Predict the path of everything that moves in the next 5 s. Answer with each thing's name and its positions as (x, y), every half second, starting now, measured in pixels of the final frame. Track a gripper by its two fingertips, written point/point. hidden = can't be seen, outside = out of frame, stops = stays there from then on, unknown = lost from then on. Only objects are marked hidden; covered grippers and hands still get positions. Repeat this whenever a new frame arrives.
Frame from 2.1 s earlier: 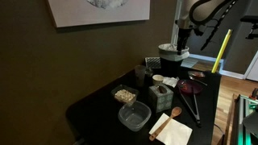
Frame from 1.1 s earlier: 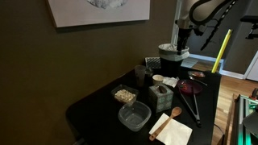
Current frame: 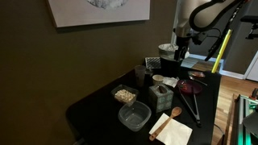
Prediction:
gripper: (182, 58)/(177, 64) (192, 70)/(182, 75) (191, 75)/(178, 78) (185, 82)/(173, 84) (190, 93)/(178, 94) (197, 99)/(184, 100) (198, 101)/(186, 102) (197, 100)/(185, 102) (193, 100)/(186, 101) (191, 99)/(187, 100) (189, 97)/(185, 98)

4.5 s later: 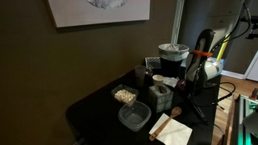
metal tongs with black tips: (194, 105) (193, 105) (193, 105) (193, 105) (192, 104) (191, 104) (191, 104) (191, 103) (191, 101) (190, 99) (191, 98)
purple plate with candy: (189, 86) (189, 86) (188, 86) (187, 86) (184, 86) (181, 85) stops
crumpled white tissue: (170, 82) (170, 82) (169, 82) (168, 82) (165, 81) (162, 81) stops
gripper: (191, 99)/(187, 100) (189, 98)/(186, 98) (189, 99)/(185, 100) (190, 100)/(185, 101) (194, 100)/(183, 101) (190, 100)/(184, 101) (190, 99)/(183, 100) (189, 98)/(182, 100) (189, 95)/(182, 97) (189, 92)/(183, 93) (190, 91)/(183, 92)

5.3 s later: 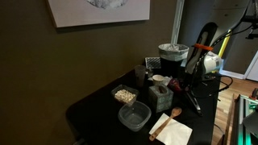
metal tongs with black tips: (191, 97) (190, 95) (192, 94) (195, 94) (197, 93) (193, 92) (193, 92) (192, 92) (191, 93) stops
gripper: (190, 91)/(183, 92) (189, 90)/(183, 90) (188, 90)/(185, 90) (193, 92)/(190, 92) (195, 91)/(192, 91) (189, 89)/(186, 90) (189, 92)/(187, 92) (189, 91)/(186, 92) (189, 91)/(185, 92) (189, 91)/(185, 92) (190, 91)/(183, 93)

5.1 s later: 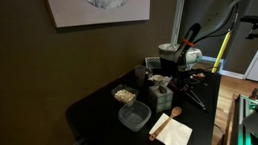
gripper: (190, 91)/(183, 93) (190, 91)/(183, 93) (189, 92)/(184, 94) (191, 91)/(183, 94) (189, 87)/(182, 91) (191, 81)/(184, 87) (191, 80)/(183, 85) (191, 81)/(182, 84) (189, 82)/(180, 85) (187, 85)/(178, 88) (185, 86)/(177, 89)

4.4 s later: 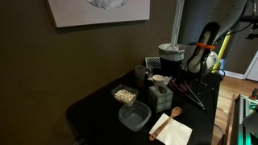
metal tongs with black tips: (190, 95) (190, 95) (190, 96) (190, 96) (188, 94) (188, 90) (188, 87) (189, 87) (191, 87) (192, 86) (195, 85)
gripper: (187, 84)/(178, 88) (186, 86)/(177, 89) (181, 88)/(176, 90) (178, 89)/(177, 89) (178, 88)/(177, 89) (177, 85)/(176, 85) (177, 86)/(176, 86) (177, 87)/(177, 87) (179, 87)/(179, 88) (180, 86)/(180, 86) (182, 85)/(182, 86)

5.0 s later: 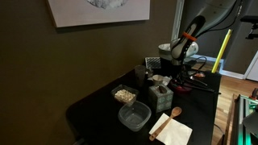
metal tongs with black tips: (195, 85) (195, 86) (195, 86) (195, 89) stops
gripper: (182, 85)/(182, 86) (185, 86)/(185, 86) (185, 87)/(185, 88) (184, 87)/(183, 88) (185, 85)/(182, 89) (183, 76)/(179, 82) (192, 71)/(187, 79) (196, 73)/(190, 80) (197, 78)/(191, 84) (198, 83)/(192, 87) (198, 85)/(192, 89)

